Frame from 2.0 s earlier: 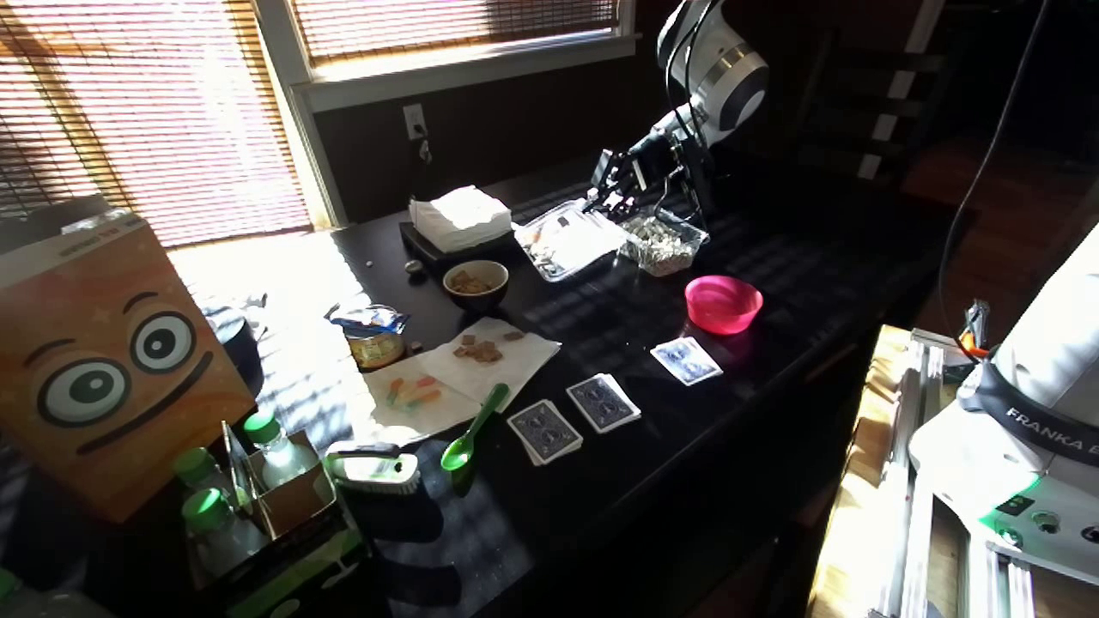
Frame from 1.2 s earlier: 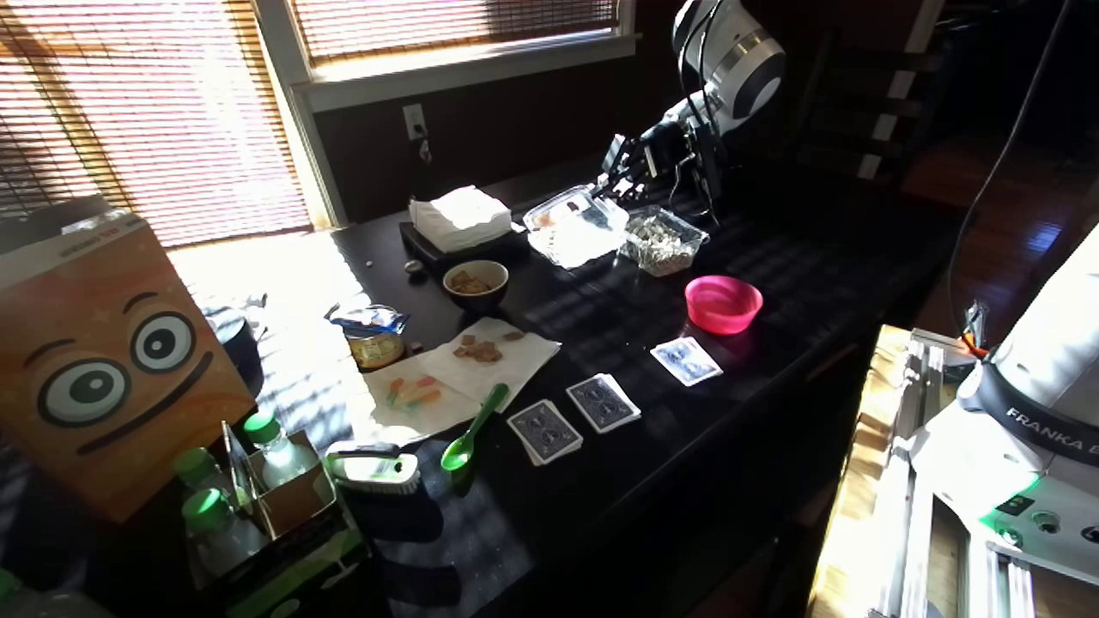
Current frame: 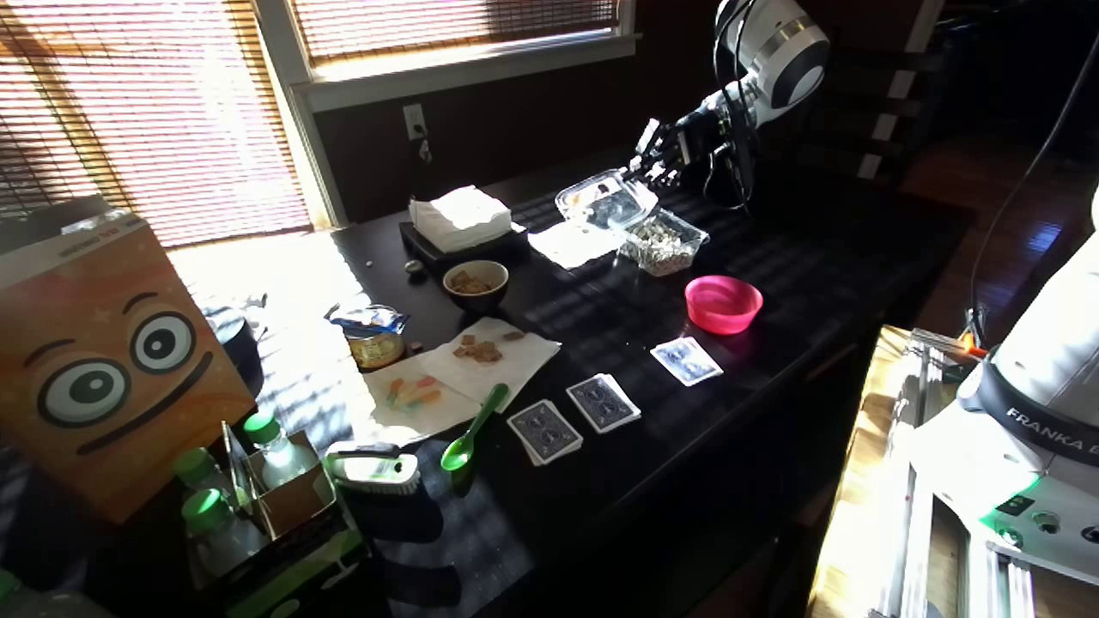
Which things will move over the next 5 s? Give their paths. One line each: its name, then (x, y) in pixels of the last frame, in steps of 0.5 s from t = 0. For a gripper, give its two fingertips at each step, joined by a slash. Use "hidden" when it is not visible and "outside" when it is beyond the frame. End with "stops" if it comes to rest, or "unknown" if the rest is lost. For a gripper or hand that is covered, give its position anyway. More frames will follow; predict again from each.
clear plastic lid with label: (606, 201) (606, 201) (612, 199) (626, 194) (643, 183) (658, 176) (667, 175) (673, 176) (678, 177) stops
gripper: (625, 187)/(623, 184) (624, 186)/(623, 183) (630, 186)/(628, 183) (646, 176)/(645, 173) (663, 164)/(662, 162) (679, 158)/(678, 155) (688, 158)/(686, 155) (693, 159)/(692, 157) (700, 157)/(699, 155) stops

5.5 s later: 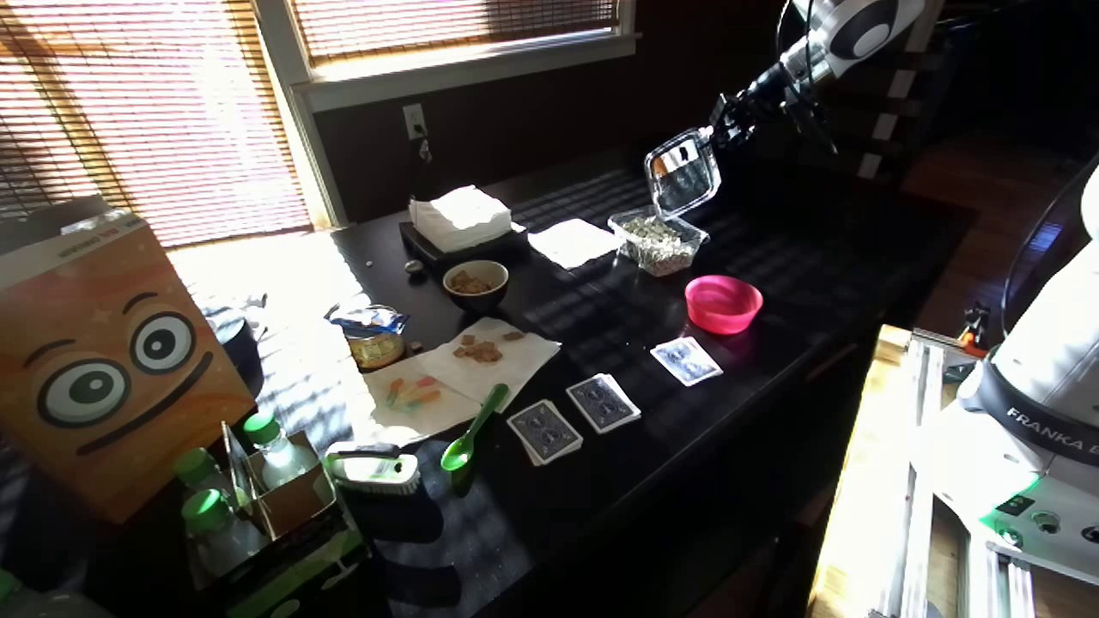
clear plastic lid with label: (683, 173) (685, 172) (687, 167) (679, 169) (671, 172) (661, 193) (648, 232) (634, 262) (618, 280) (601, 302) (596, 309)
gripper: (702, 150)/(700, 149) (704, 146)/(702, 145) (704, 141)/(703, 140) (701, 137)/(699, 136) (690, 129)/(689, 127) (676, 164)/(675, 163) (653, 196)/(652, 194) (633, 228)/(631, 227) (622, 241)/(620, 240) (621, 243)/(611, 240) (628, 232)/(602, 224)

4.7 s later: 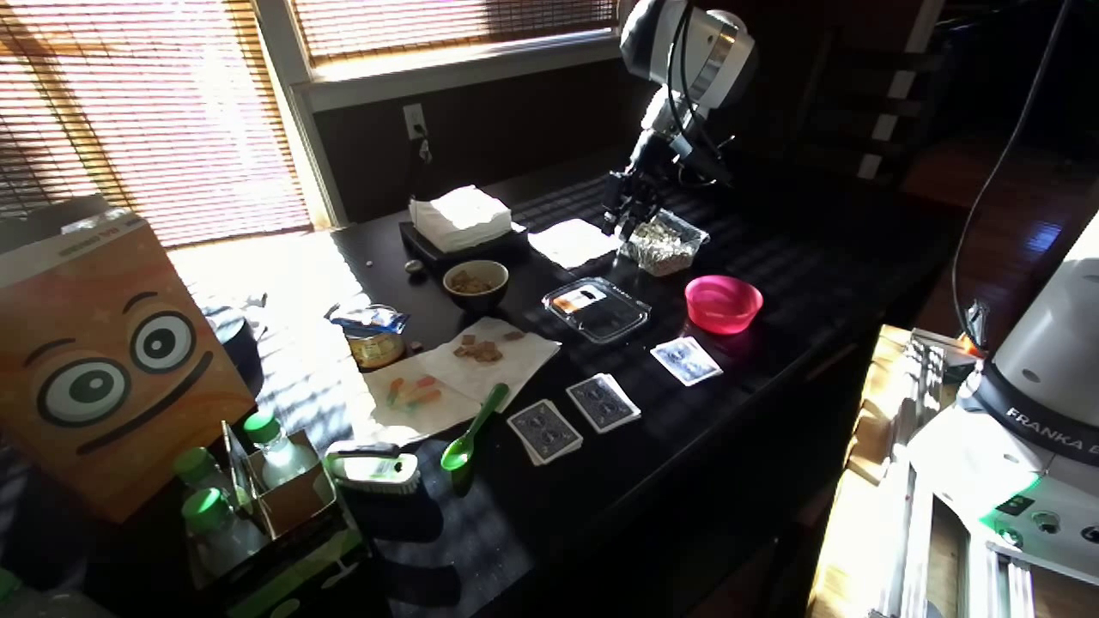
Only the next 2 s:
gripper: (623, 240)/(608, 236) (631, 221)/(601, 212) (652, 185)/(621, 184) (676, 164)/(644, 176) (684, 156)/(652, 171)

